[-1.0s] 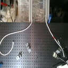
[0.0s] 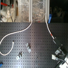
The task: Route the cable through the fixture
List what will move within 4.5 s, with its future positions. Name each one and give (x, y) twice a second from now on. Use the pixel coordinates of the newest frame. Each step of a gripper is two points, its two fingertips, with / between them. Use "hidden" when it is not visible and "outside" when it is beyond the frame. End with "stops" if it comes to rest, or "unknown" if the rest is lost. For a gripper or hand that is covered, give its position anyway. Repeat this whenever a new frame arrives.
white cable with red mark: (29, 35) (29, 34) (29, 33) (28, 33) (28, 33) (28, 33) (28, 33) (28, 32) (28, 32) (27, 32)
robot's right gripper: (61, 53)/(62, 52) (60, 48)/(61, 48) (59, 46)/(60, 46) (56, 45)/(57, 45) (57, 45)/(58, 45) (57, 45)/(58, 44) (56, 45)/(56, 44) (54, 44)/(55, 43) (53, 43)/(53, 43) (51, 44)/(51, 43)

